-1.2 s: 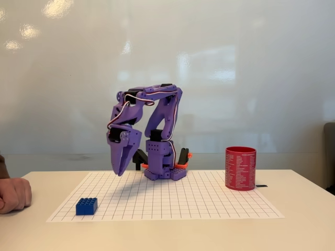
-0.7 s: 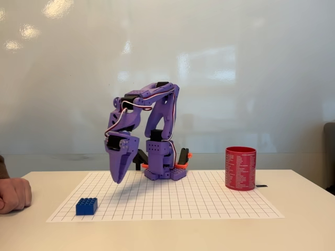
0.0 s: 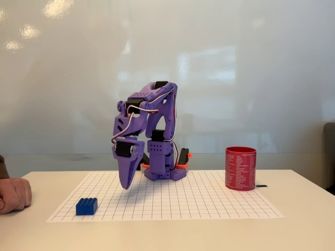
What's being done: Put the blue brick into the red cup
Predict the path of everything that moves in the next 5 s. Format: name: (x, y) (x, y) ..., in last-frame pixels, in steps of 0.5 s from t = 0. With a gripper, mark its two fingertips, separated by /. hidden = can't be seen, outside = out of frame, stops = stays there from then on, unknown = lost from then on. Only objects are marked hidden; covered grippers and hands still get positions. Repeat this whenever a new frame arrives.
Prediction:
gripper: (127, 189)/(127, 189) (124, 198)/(124, 198) (107, 195)/(107, 195) (111, 194)/(111, 194) (101, 196)/(101, 196) (95, 195)/(89, 204) (98, 197)/(101, 209) (89, 194)/(70, 200) (110, 198)/(80, 210) (104, 204)/(78, 213) (94, 212)/(85, 216)

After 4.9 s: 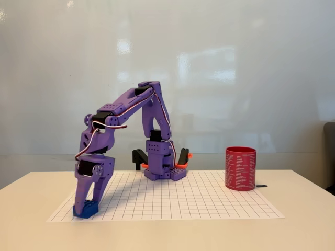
blue brick: (86, 209) (84, 183) (138, 167) (192, 152) (247, 136) hidden hidden hidden hidden hidden hidden
gripper: (94, 212)/(81, 216) (90, 193)/(82, 193) (171, 148)/(174, 145) (232, 139)/(242, 137) (242, 143)/(253, 141) (239, 152)/(250, 152) (234, 149)/(261, 148) (247, 125)/(247, 125) (166, 105)/(166, 105) (152, 148)/(152, 148) (146, 182)/(146, 182)

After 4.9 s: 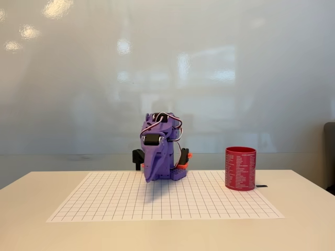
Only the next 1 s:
gripper: (148, 182)/(148, 182) (160, 187)/(160, 187) (165, 188)/(165, 188)

